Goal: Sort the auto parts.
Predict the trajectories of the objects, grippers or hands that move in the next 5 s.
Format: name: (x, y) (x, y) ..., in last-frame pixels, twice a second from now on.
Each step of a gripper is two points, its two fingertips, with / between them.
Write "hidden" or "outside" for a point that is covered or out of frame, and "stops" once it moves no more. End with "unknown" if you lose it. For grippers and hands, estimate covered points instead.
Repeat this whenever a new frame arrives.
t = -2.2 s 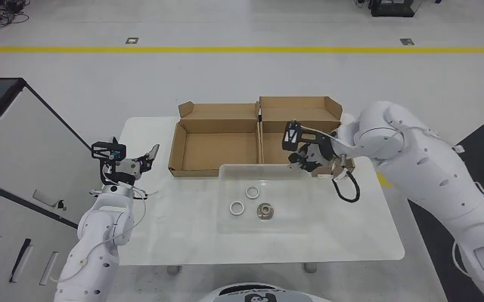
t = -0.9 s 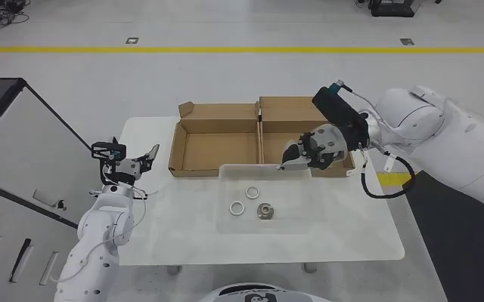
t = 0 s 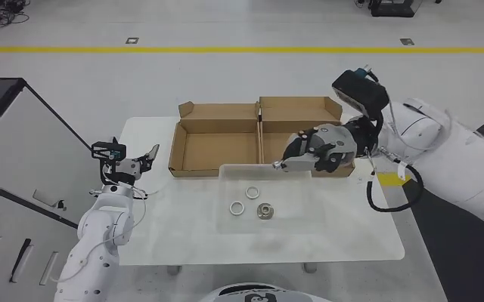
small silver bolt: (278, 165) (319, 174) (369, 190) (426, 184) (411, 183) (348, 185) (317, 179) (308, 167) (299, 156) (307, 156) (314, 157)
robot's right gripper: (276, 161)/(275, 161) (317, 160)/(316, 159) (354, 183)/(352, 182) (400, 171)/(398, 171) (335, 185)/(334, 184) (286, 177)/(285, 177) (356, 184)/(354, 183) (268, 165)/(267, 164) (290, 154)/(289, 154) (308, 157)/(307, 156) (308, 157)/(307, 156)

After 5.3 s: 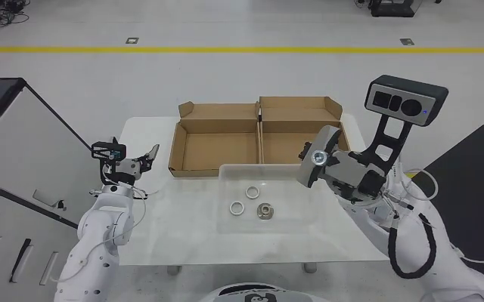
small silver bolt: (319, 158) (287, 156) (325, 118) (309, 87) (298, 108) (293, 128) (297, 137) (298, 139) hidden hidden hidden
robot's right gripper: (308, 157)/(307, 156) (281, 155)/(280, 154) (324, 117)/(323, 116) (311, 79)/(311, 79) (298, 111)/(298, 111) (296, 126)/(296, 126) (300, 136)/(301, 136) (301, 137)/(301, 136) (299, 135)/(299, 135) (299, 136)/(299, 135) (307, 138)/(307, 138)

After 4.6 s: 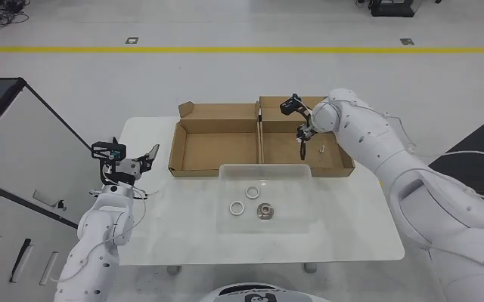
robot's right gripper: (301, 136)/(301, 136) (308, 140)/(308, 140) (306, 144)/(306, 144) (306, 149)/(306, 149) (301, 150)/(313, 147) (285, 142)/(316, 128) (279, 136)/(303, 119) (285, 141)/(302, 123) (297, 153)/(309, 133) (322, 153)/(327, 135) (334, 155)/(333, 135)

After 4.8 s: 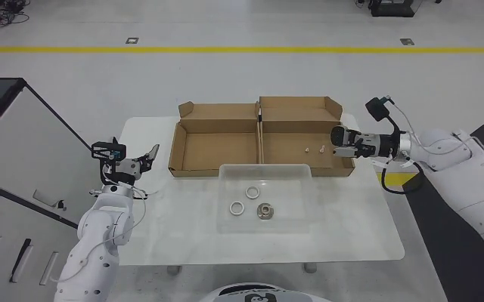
robot's left gripper: (111, 141)/(160, 147) (111, 141)/(160, 147) (113, 130)/(163, 143) (147, 112)/(188, 148) (187, 115)/(217, 159) (208, 123)/(230, 169) (225, 138)/(244, 183) (238, 149)/(252, 193) (250, 158)/(257, 203) (255, 168)/(258, 213) (256, 171)/(262, 214)

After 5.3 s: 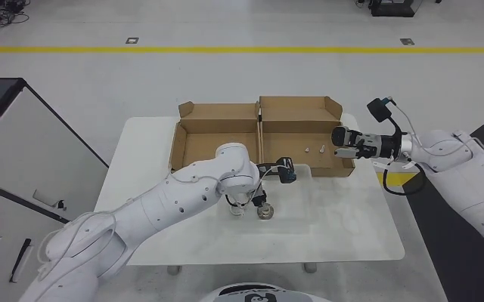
robot's left gripper: (256, 170)/(264, 212) (256, 170)/(264, 212) (262, 172)/(270, 215) (264, 175)/(269, 217) (264, 185)/(267, 213) (265, 195)/(266, 216) stops

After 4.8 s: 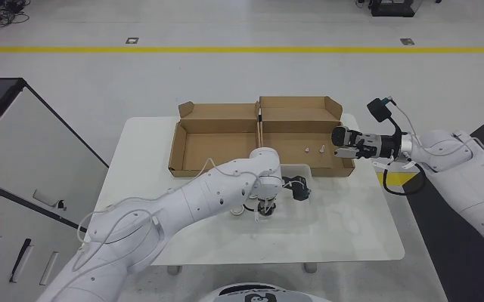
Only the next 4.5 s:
round metal flange: (265, 208) (265, 208) (265, 208) (265, 205) (265, 197) (261, 193) (256, 193) (256, 194) (258, 194) (265, 187)
robot's left gripper: (266, 197)/(267, 216) (265, 198)/(266, 216) (265, 197)/(266, 216) (264, 201)/(265, 206) (266, 193)/(267, 199) (257, 186)/(257, 192) (253, 187)/(252, 193) (258, 189)/(256, 197) (258, 188)/(256, 195) (264, 174)/(263, 181)

